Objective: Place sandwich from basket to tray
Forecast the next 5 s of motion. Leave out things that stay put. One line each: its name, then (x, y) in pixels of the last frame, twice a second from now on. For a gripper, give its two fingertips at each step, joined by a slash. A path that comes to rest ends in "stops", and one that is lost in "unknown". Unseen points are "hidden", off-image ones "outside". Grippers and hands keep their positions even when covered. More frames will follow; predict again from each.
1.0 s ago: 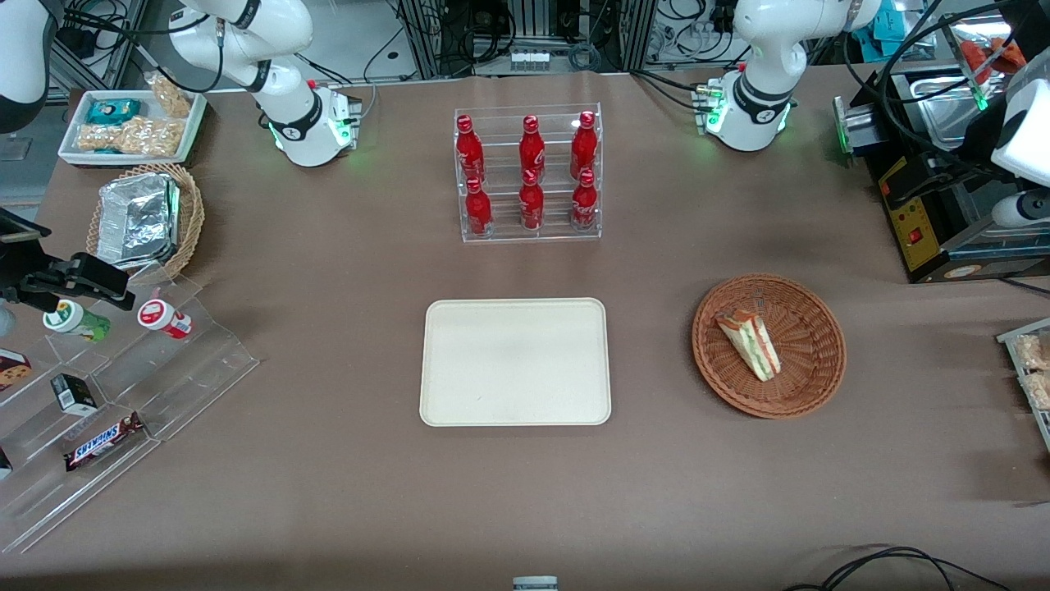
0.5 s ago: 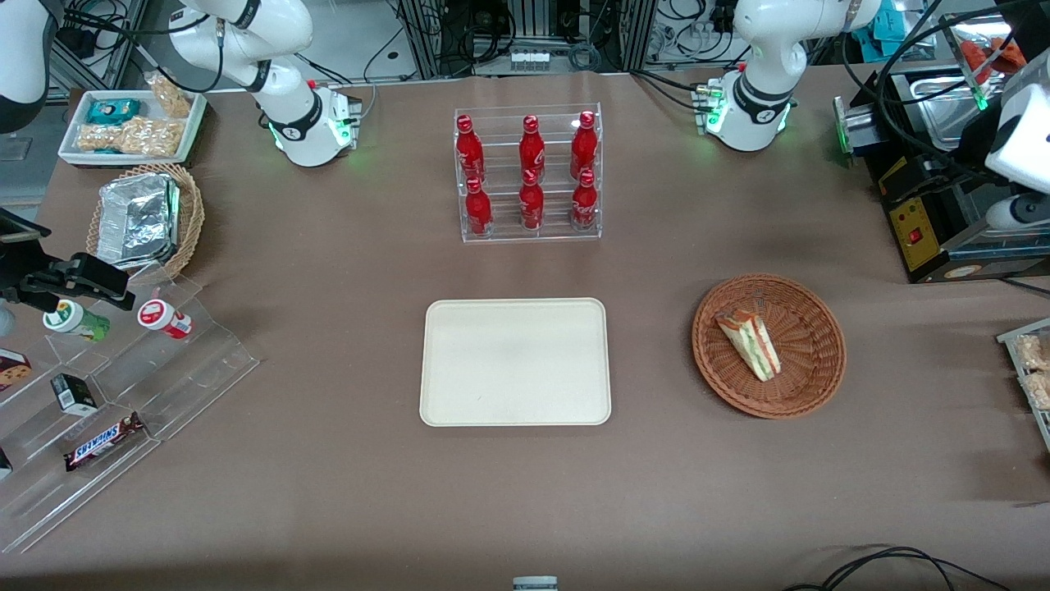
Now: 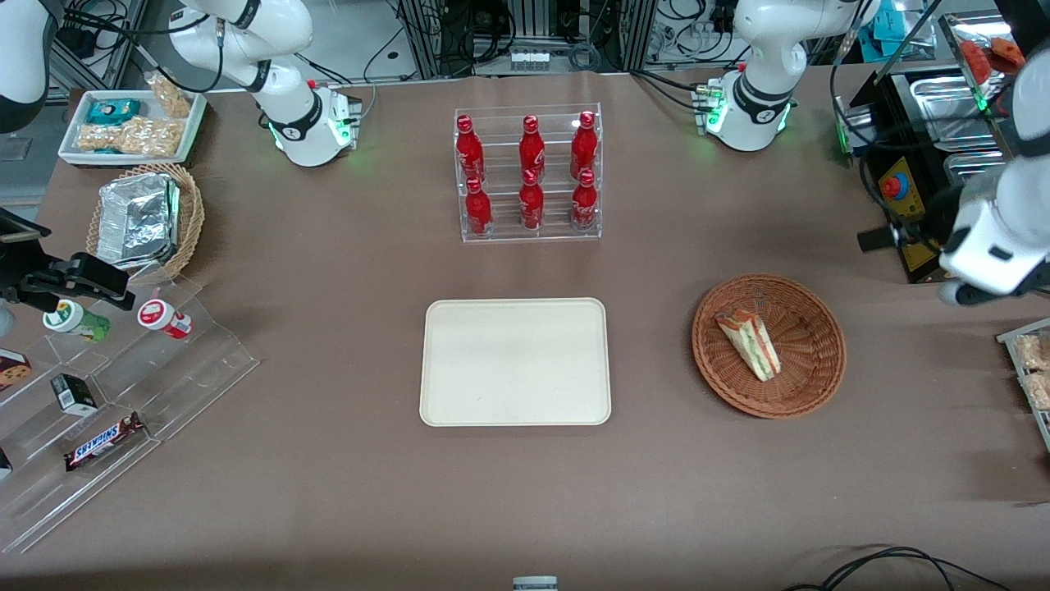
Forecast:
wrapped triangular sandwich: (750, 345) (750, 345) (750, 345) (750, 345) (750, 345) (750, 345) (770, 337) hidden hidden (533, 332) (532, 341)
gripper: (863, 242)/(924, 224) (848, 308)/(895, 283) (787, 360)/(822, 329) (741, 362)/(775, 334) (740, 349)/(776, 323) (740, 341)/(765, 325) (765, 336)/(775, 330) (715, 313)/(724, 311) (593, 297)/(601, 297) (538, 313)/(546, 313) (526, 330)/(534, 330)

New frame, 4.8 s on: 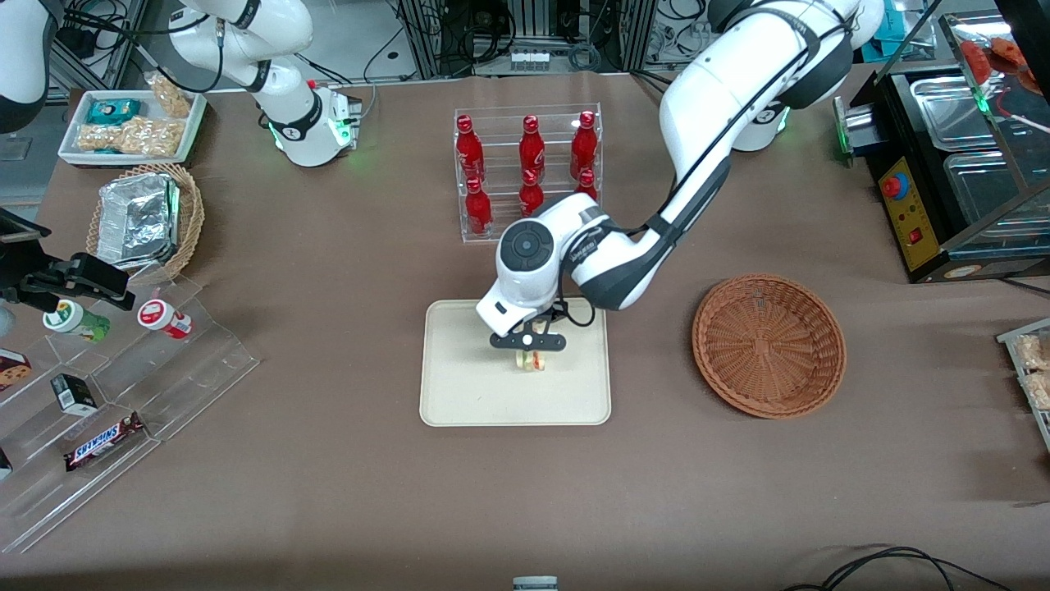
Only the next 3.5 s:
gripper: (527, 322)/(536, 322) (527, 337)/(536, 337) (522, 343)/(543, 342) (533, 335)/(572, 327) (648, 306)/(703, 287) (791, 278)/(850, 254) (858, 235)/(921, 211) (889, 211)/(957, 195)

